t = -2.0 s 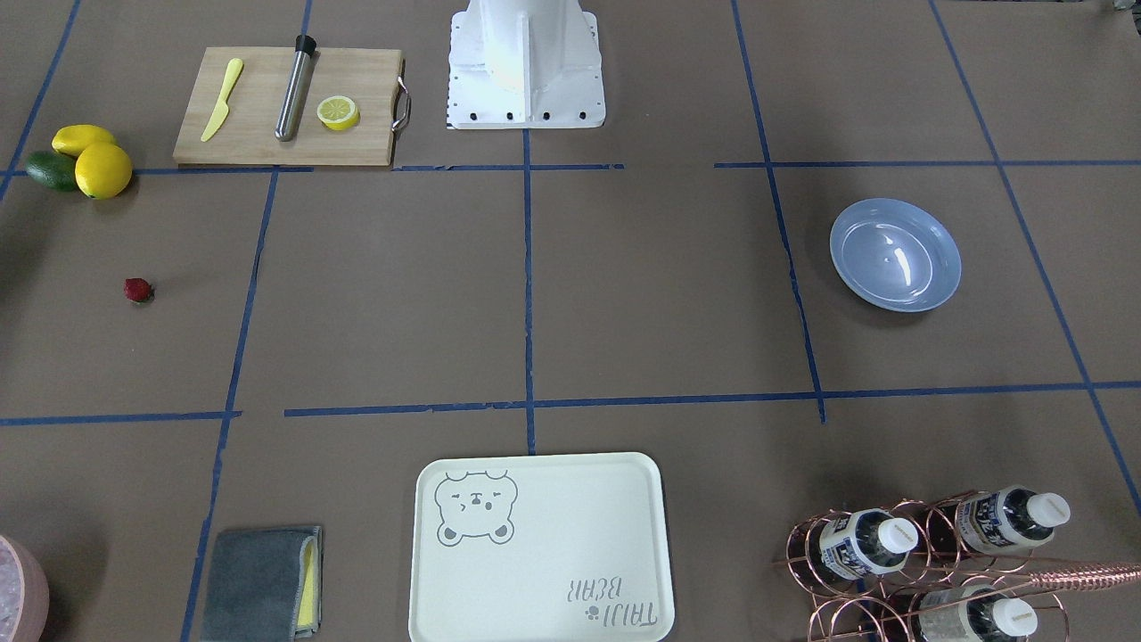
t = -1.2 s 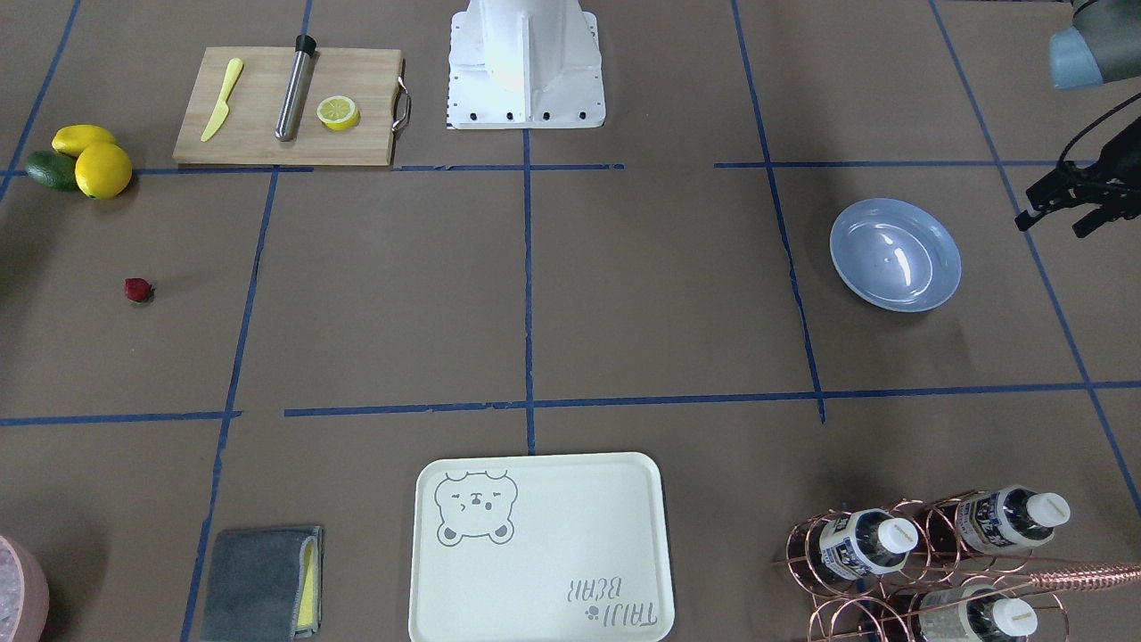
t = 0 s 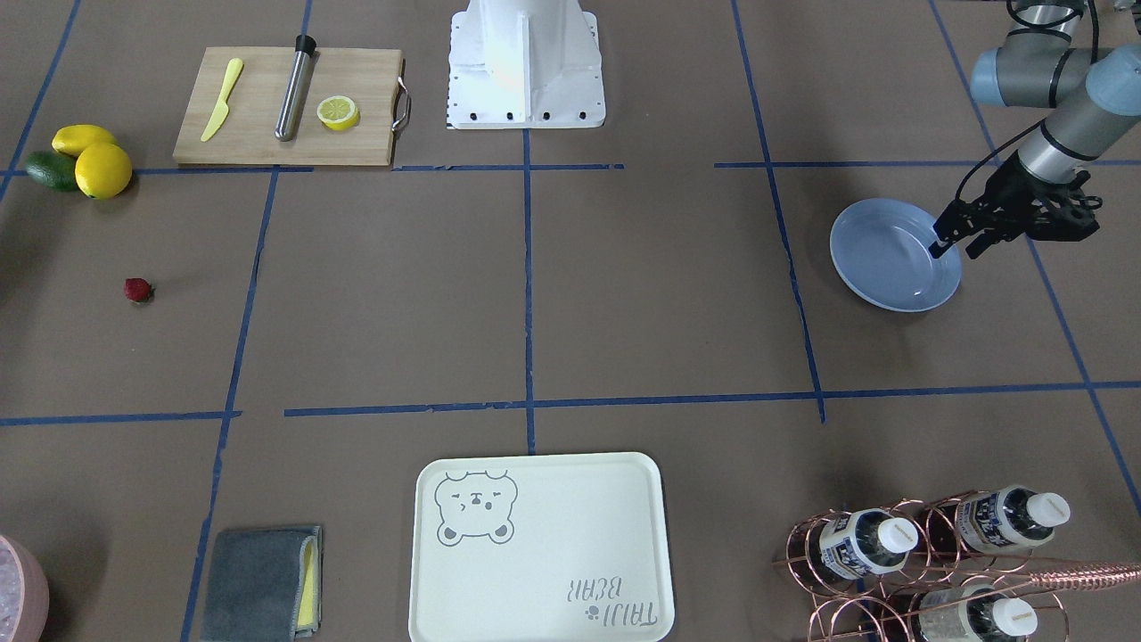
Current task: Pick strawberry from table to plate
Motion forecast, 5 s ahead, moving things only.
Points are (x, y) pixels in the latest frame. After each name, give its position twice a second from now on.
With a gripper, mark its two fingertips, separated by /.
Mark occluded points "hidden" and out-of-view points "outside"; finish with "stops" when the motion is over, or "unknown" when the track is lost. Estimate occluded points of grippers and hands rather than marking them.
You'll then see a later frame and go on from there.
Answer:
light blue plate: (895, 255) (890, 255) (886, 255) (881, 255) (796, 286) (696, 302) (586, 281) (529, 271) stops
robot's left gripper: (968, 254)/(932, 253) (959, 260)/(934, 260) (946, 258)/(943, 258) (942, 247)/(939, 247) (900, 284)/(897, 284) (739, 283)/(737, 284) (613, 256)/(611, 257) (586, 244)/(583, 245) (602, 243)/(577, 249) (646, 240)/(593, 251) (734, 242)/(670, 254)
robot's right gripper: outside outside outside outside outside outside outside outside outside outside (96, 314)/(32, 317)

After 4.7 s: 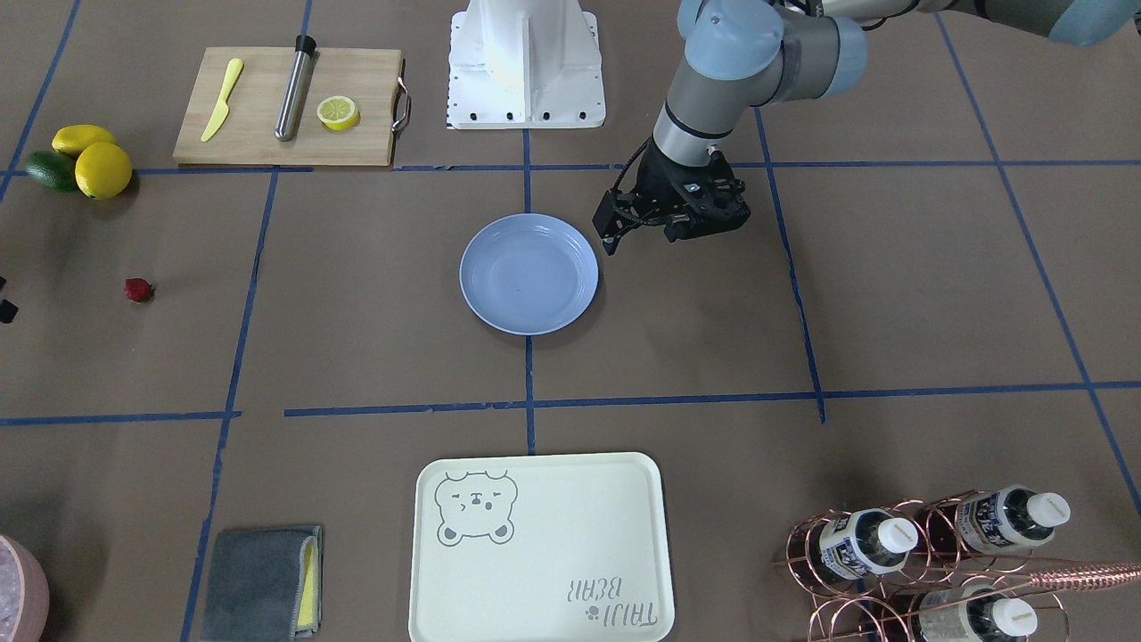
red strawberry: (137, 289) (137, 289) (137, 289) (138, 288) (139, 284) (140, 279) (220, 269) (329, 257) (398, 262) (460, 271) (522, 280)
robot's left gripper: (668, 238)/(611, 249) (759, 242)/(693, 255) (780, 244)/(713, 258) (783, 246)/(716, 260) (783, 246)/(716, 260) (784, 246)/(717, 260) (824, 255)/(755, 268) (922, 274)/(846, 281) (1031, 288)/(945, 289) (1130, 299)/(1035, 296) outside/(1087, 293)
robot's right gripper: (9, 317)/outside (120, 309)/(57, 312) (168, 297)/(107, 302) (169, 293)/(112, 297) (165, 293)/(117, 296) (153, 289)/(132, 291) (190, 272)/(168, 275) (336, 263)/(314, 266) (472, 253)/(451, 255) (536, 278)/(516, 279) (545, 284)/(523, 285)

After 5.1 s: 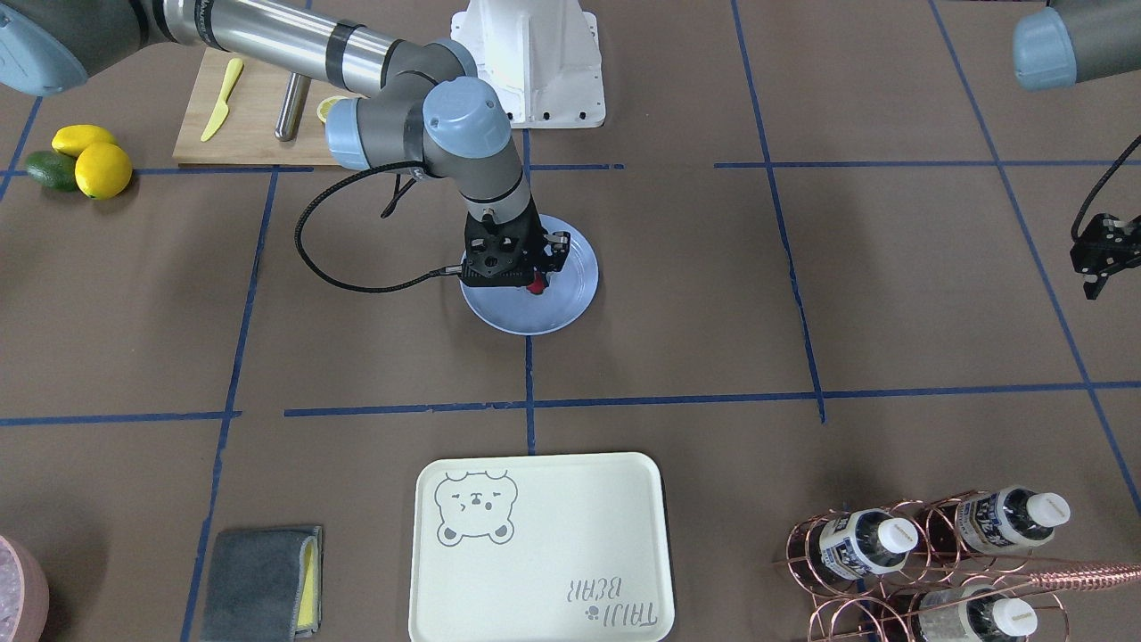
robot's left gripper: outside/(1092, 295) outside/(1109, 304) outside outside outside outside outside outside outside outside outside
robot's right gripper: (547, 284)/(521, 285) (558, 278)/(508, 279) (484, 273)/(416, 270) (283, 272)/(200, 276) (36, 266)/outside outside outside outside outside stops

